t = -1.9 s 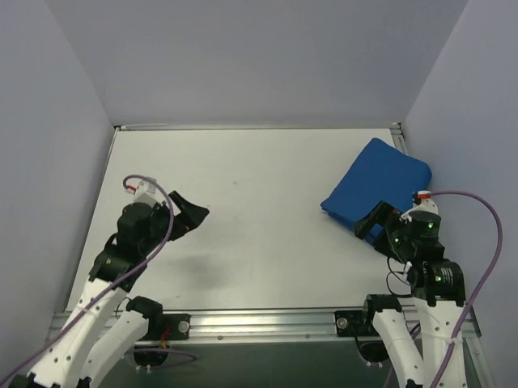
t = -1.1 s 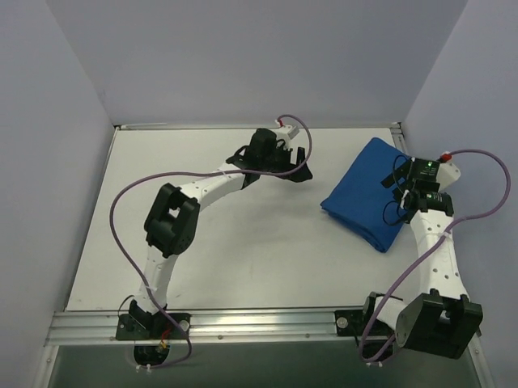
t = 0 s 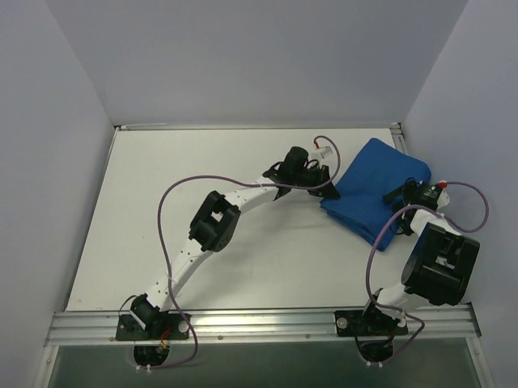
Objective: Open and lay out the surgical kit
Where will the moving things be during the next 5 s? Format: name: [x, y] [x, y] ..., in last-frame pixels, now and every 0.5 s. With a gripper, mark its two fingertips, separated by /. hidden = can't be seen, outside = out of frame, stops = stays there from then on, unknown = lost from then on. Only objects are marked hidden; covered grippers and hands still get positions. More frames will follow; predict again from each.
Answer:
blue cloth-wrapped surgical kit: [376, 194] [339, 188] [287, 191] [245, 192] [236, 191] [237, 191] [255, 192] [276, 187] [286, 187] stops
left gripper: [339, 197]/[336, 193] [305, 200]/[303, 197] [261, 215]/[259, 212] [214, 220]/[218, 214] [193, 225]/[210, 213] [207, 207]/[210, 203] [289, 183]/[287, 179] [345, 182]/[339, 153] [313, 189]/[318, 156] [305, 209]/[312, 196] [300, 213]/[307, 207]
right gripper: [384, 199]/[398, 212] [350, 195]/[369, 208] [296, 196]/[317, 203] [254, 199]/[275, 204] [249, 198]/[271, 202] [268, 194]/[289, 198] [322, 174]/[341, 185] [369, 172]/[387, 188] [343, 177]/[363, 190] [336, 183]/[356, 195] [334, 186]/[355, 196]

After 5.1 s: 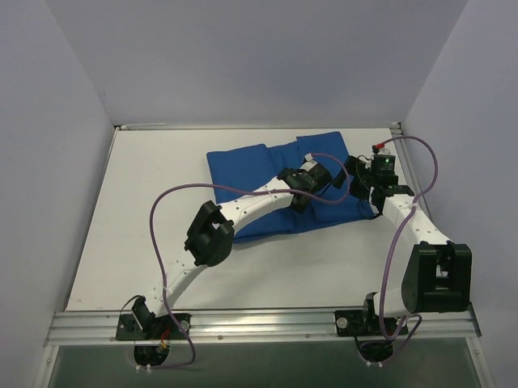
blue cloth-wrapped surgical kit: [287, 188] [287, 188] [287, 188] [274, 189] [259, 194] [253, 196] [254, 189] [256, 179] stops
left gripper: [298, 213]/[306, 206] [296, 211]/[300, 208] [288, 203]/[292, 201] [191, 180]/[197, 176] [180, 205]/[190, 202] [180, 209]/[191, 207] [184, 198]/[196, 194] [185, 186]/[202, 179] [185, 190]/[206, 184] [184, 199]/[209, 194] [183, 200]/[211, 197]
right gripper: [334, 186]/[355, 196] [335, 186]/[355, 196] [334, 185]/[355, 196] [324, 187]/[344, 196] [309, 188]/[328, 194] [305, 196]/[323, 200] [306, 196]/[325, 201] [307, 187]/[325, 193] [309, 193]/[326, 198] [310, 205]/[326, 208] [307, 207]/[319, 209]

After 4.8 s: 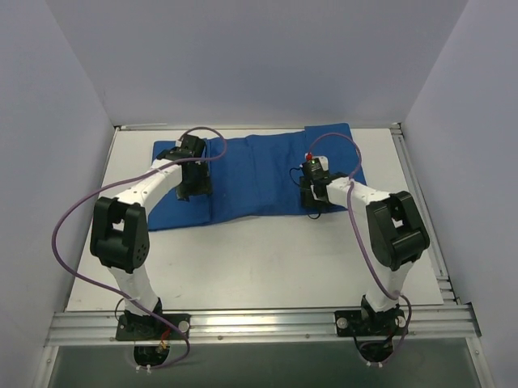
blue cloth-wrapped surgical kit: [257, 177] [257, 177] [257, 177] [257, 177] [253, 177] [240, 179] [239, 179] [255, 177] [253, 178] stops
left gripper: [182, 200]/[210, 196] [186, 200]/[213, 197] [184, 208]/[214, 204] [192, 215]/[218, 216] [191, 219]/[200, 216] [138, 210]/[153, 197] [116, 207]/[141, 186] [148, 213]/[179, 191] [162, 204]/[178, 195] [168, 196]/[179, 194] [168, 198]/[178, 196]
right gripper: [304, 207]/[319, 209] [312, 208]/[321, 209] [316, 206]/[324, 207] [320, 204]/[328, 205] [321, 202]/[328, 202] [321, 194]/[328, 195] [350, 182]/[356, 184] [411, 167]/[416, 170] [365, 175]/[373, 180] [339, 186]/[348, 192] [340, 199]/[351, 205]

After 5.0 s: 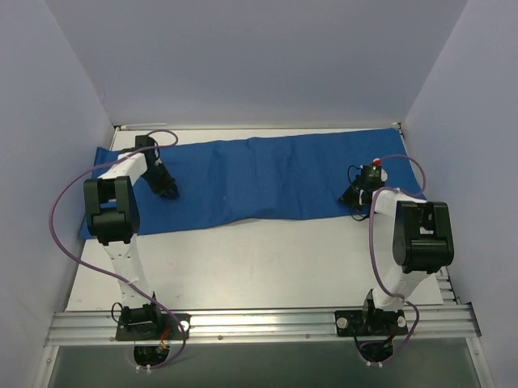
left gripper: [168, 198]/[178, 196] [168, 202]/[180, 199] [172, 209]/[188, 205] [176, 208]/[185, 206] [182, 206]/[189, 205] [180, 205]/[193, 202] [177, 201]/[191, 198] stops
right gripper: [340, 200]/[351, 206] [336, 209]/[354, 217] [342, 148]/[359, 161] [368, 160]/[376, 165] [383, 167]/[390, 170] [379, 140]/[391, 146] [373, 136]/[389, 144] [375, 139]/[391, 145] [379, 142]/[392, 146] [380, 145]/[392, 148] [381, 146]/[392, 148]

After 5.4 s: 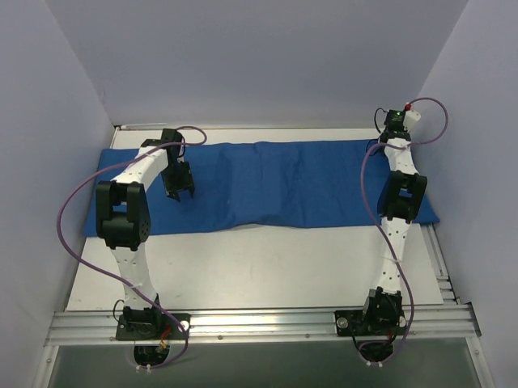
right gripper: [382, 146]/[392, 149] [383, 147]/[392, 149] [384, 147]/[392, 149] [385, 148]/[392, 149] [387, 148]/[393, 150] [387, 143]/[398, 151] [376, 141]/[394, 149] [374, 138]/[402, 144] [375, 138]/[405, 143] [378, 140]/[402, 145] [385, 147]/[393, 149]

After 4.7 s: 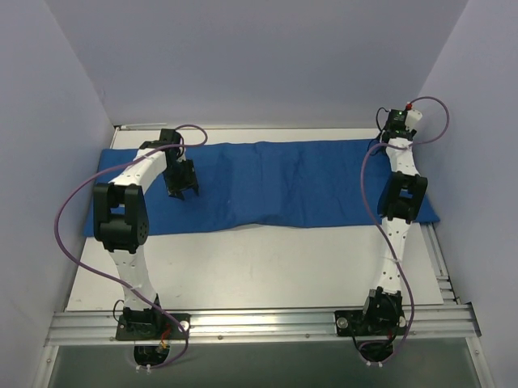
right gripper: [380, 141]/[400, 145] [383, 145]/[394, 148] [378, 141]/[398, 147] [384, 147]/[392, 149] [388, 144]/[393, 145] [395, 135]/[400, 136] [368, 169]/[373, 171] [359, 167]/[381, 176] [358, 188]/[386, 199] [366, 187]/[391, 198] [361, 192]/[386, 200]

